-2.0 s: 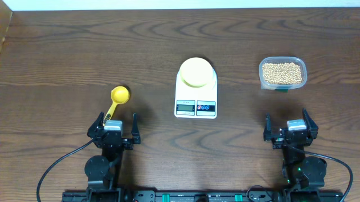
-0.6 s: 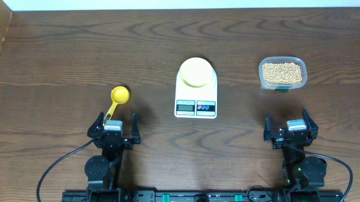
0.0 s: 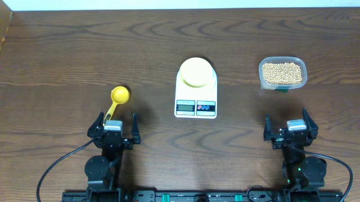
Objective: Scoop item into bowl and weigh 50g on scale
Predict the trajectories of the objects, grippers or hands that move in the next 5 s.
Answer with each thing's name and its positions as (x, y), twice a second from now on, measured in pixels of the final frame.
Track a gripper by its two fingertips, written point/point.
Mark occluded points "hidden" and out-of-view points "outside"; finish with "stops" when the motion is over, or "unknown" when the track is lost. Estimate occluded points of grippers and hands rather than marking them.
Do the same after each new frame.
yellow measuring scoop: (117, 102) (117, 102) (117, 102) (117, 102) (117, 102) (117, 102) (117, 102) (117, 101) (118, 92) (119, 71) (133, 44)
robot's left gripper: (104, 113)/(134, 115) (104, 113)/(134, 115) (105, 113)/(135, 115) (107, 99)/(137, 103) (110, 75)/(139, 77) (97, 85)/(120, 84) (101, 86)/(117, 87) (108, 88)/(120, 89) (116, 89)/(118, 89) (107, 67)/(107, 66) (119, 43)/(119, 42)

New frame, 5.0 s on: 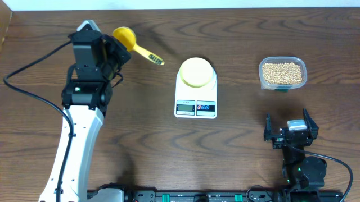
yellow measuring scoop: (133, 44) (148, 60) (156, 64) (161, 55) (164, 43) (175, 44) (184, 46) (189, 47) (189, 48) (194, 49) (211, 53)
robot's left gripper: (119, 43)/(119, 42) (136, 67)/(136, 66) (144, 67)/(145, 66) (149, 57)/(150, 56) (152, 46)/(153, 45) (168, 46)/(169, 45) (178, 49)/(178, 48) (179, 49)/(179, 48) (179, 50)/(180, 49) (177, 55)/(182, 46) (168, 47)/(179, 39)
robot's right gripper: (268, 114)/(301, 110) (268, 114)/(301, 110) (263, 114)/(296, 108) (246, 112)/(272, 94) (220, 64)/(232, 45) (196, 62)/(203, 49) (191, 54)/(196, 50) (194, 52)/(197, 50) (195, 52)/(195, 52) (199, 53)/(199, 53) (215, 57)/(215, 57)

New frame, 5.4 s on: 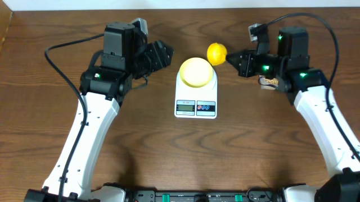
yellow measuring scoop: (224, 56) (234, 52) (238, 50) stops
robot's left gripper: (157, 55)/(172, 50) (169, 86)/(187, 87) (183, 93)/(194, 96) (193, 101)/(202, 105) (195, 94)/(205, 99) (203, 105)/(215, 117) (202, 110)/(214, 123) (205, 108)/(215, 121) (202, 107)/(212, 120) stops
robot's right gripper: (227, 58)/(227, 58) (239, 51)/(239, 51) stops

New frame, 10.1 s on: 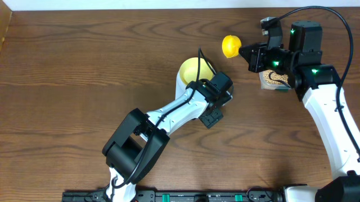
yellow measuring scoop: (239, 49) (239, 49) (245, 48) (256, 41) (266, 37) (268, 38) (282, 25) (285, 28) (283, 36) (282, 45) (280, 46)
robot's left gripper: (201, 108)/(212, 121) (201, 104)/(213, 119) (177, 64)/(203, 79) (122, 19)/(155, 23) (121, 14)/(153, 15) (109, 21)/(139, 18) (26, 28)/(54, 12) (12, 40)/(37, 22) (4, 40)/(29, 21) (33, 30)/(54, 11) (135, 59)/(161, 56)
robot's right gripper: (240, 51)/(240, 51) (240, 51)/(240, 51) (245, 49)/(245, 49) (256, 42)/(256, 42) (267, 38)/(267, 38) (268, 40)/(268, 40) (280, 26)/(280, 26) (285, 22)/(285, 22) (286, 27)/(286, 27) (279, 46)/(279, 46) (278, 47)/(278, 47)

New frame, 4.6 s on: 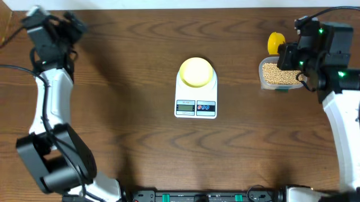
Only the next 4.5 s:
robot's left gripper: (57, 34)/(76, 16) (148, 67)/(174, 68) (194, 90)/(217, 107) (201, 104)/(216, 124) (203, 104)/(217, 125) (202, 107)/(216, 127) stops

